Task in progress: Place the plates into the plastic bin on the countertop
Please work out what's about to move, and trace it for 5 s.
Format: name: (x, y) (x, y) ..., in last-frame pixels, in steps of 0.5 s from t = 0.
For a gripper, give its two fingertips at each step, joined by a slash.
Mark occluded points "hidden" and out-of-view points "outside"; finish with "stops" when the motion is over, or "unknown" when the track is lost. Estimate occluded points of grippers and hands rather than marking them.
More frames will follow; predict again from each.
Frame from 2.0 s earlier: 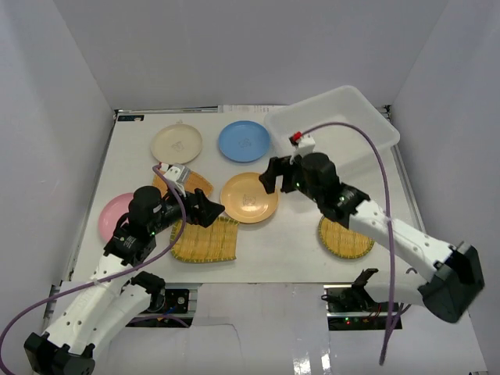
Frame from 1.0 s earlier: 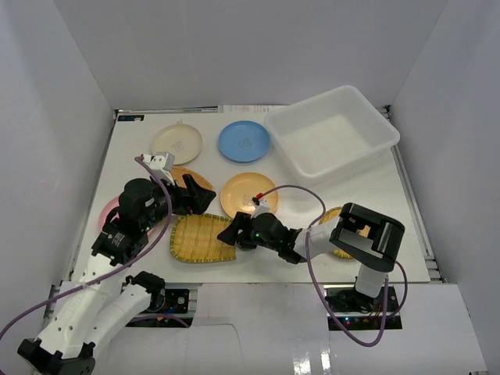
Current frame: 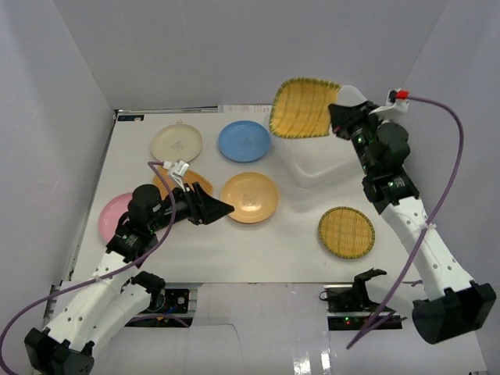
rectangular woven bamboo plate: (304, 108) (332, 115) (331, 142) (329, 148) stops
round woven bamboo plate: (346, 232) (346, 232) (346, 232) (346, 232) (352, 233) (348, 218) (332, 124) (325, 148) (324, 153) stops
robot's left gripper: (224, 207)/(234, 208) (270, 232)/(284, 234) (292, 238)/(312, 242) (308, 231)/(328, 235) (328, 225)/(328, 225) (323, 193)/(323, 193) (308, 111)/(308, 111) (299, 135)/(316, 129) (298, 102)/(318, 100) (174, 156)/(200, 158) (150, 195)/(177, 192)
robot's right gripper: (329, 105)/(330, 105) (355, 116)/(355, 117) (351, 130)/(358, 135) (347, 143)/(366, 154) (346, 136)/(365, 143) (358, 112)/(379, 111) (346, 130)/(365, 130) (342, 139)/(361, 139) (342, 141)/(359, 143) (242, 189)/(256, 187) (198, 199)/(217, 203)

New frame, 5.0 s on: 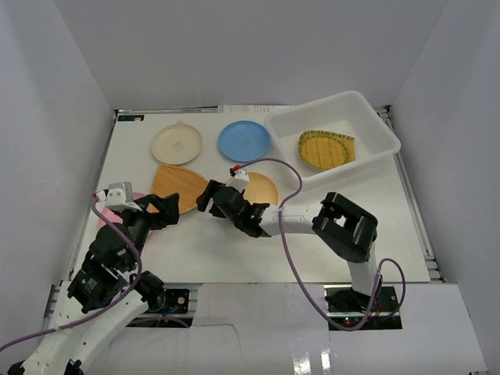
fan-shaped orange wicker plate: (178, 190) (178, 190) (178, 189) (201, 173) (275, 118) (311, 128) (321, 142) (326, 145) stops
yellow plastic plate: (249, 198) (249, 198) (249, 198) (249, 198) (249, 198) (249, 198) (249, 198) (252, 193) (224, 159) (176, 111) (211, 140)
robot's left gripper: (150, 195)/(177, 192) (149, 196)/(175, 194) (149, 196)/(175, 195) (149, 194)/(176, 192) (160, 176)/(184, 175) (205, 209)/(228, 204) (216, 215)/(238, 209) (230, 205)/(230, 205) (189, 163)/(189, 163) (142, 130)/(142, 130) (178, 150)/(178, 150)
robot's right gripper: (198, 199)/(217, 203) (188, 199)/(203, 206) (194, 199)/(198, 202) (201, 188)/(202, 188) (272, 128)/(274, 128) (335, 126)/(336, 126) (335, 135)/(348, 146) (331, 124)/(349, 133) (257, 171)/(269, 169) (200, 199)/(217, 196) (148, 210)/(164, 205)

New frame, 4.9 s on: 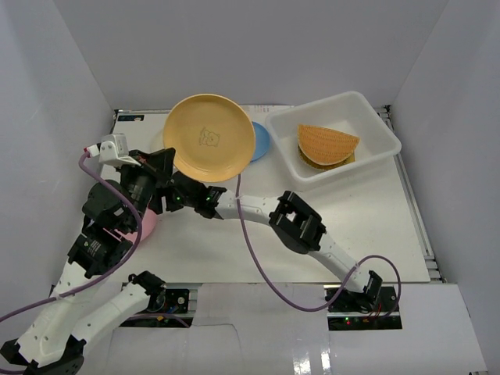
yellow plastic plate: (209, 138) (218, 150) (207, 126) (258, 122) (298, 119) (324, 129) (327, 134) stops
pink plastic plate: (127, 220) (133, 219) (176, 204) (280, 153) (322, 136) (325, 138) stops
cream plastic plate: (177, 145) (177, 145) (177, 145) (177, 145) (177, 145) (177, 145) (177, 145) (177, 145) (177, 145) (171, 142) (158, 157)
robot's left gripper: (173, 147)/(173, 147) (182, 155)/(182, 155) (169, 133)/(169, 133) (228, 127)/(228, 127) (269, 114)/(269, 114) (296, 133)/(296, 133) (292, 125)/(313, 121) (178, 116)/(195, 110) (179, 158)/(195, 155) (182, 161)/(196, 160) (182, 157)/(182, 157)
robot's right gripper: (150, 205)/(167, 200) (159, 213)/(160, 212) (207, 188)/(207, 188) (343, 124)/(343, 124) (339, 133)/(353, 141) (379, 126)/(398, 139) (350, 132)/(369, 140) (254, 140)/(261, 135) (231, 167)/(241, 151) (237, 163)/(241, 156) (230, 161)/(230, 161)

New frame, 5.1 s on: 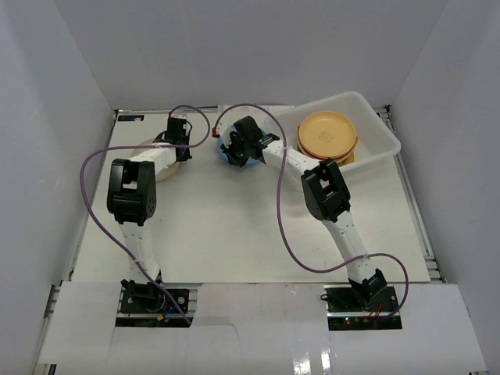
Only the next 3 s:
blue plastic plate: (242, 145) (231, 134) (280, 134) (327, 134) stops
cream plastic plate: (156, 159) (145, 186) (183, 153) (223, 121) (304, 111) (327, 133) (327, 133)
robot's left gripper: (181, 158)/(181, 158) (171, 175)/(171, 175) (176, 165)/(176, 165) (253, 108)/(253, 108) (326, 119)/(326, 119) (332, 130)/(352, 144) (314, 78)/(342, 94)
robot's right gripper: (229, 162)/(229, 162) (219, 146)/(219, 146) (265, 99)/(266, 99) (300, 137)/(322, 127) (386, 109)/(398, 114) (359, 130)/(376, 138) (365, 111)/(386, 119)

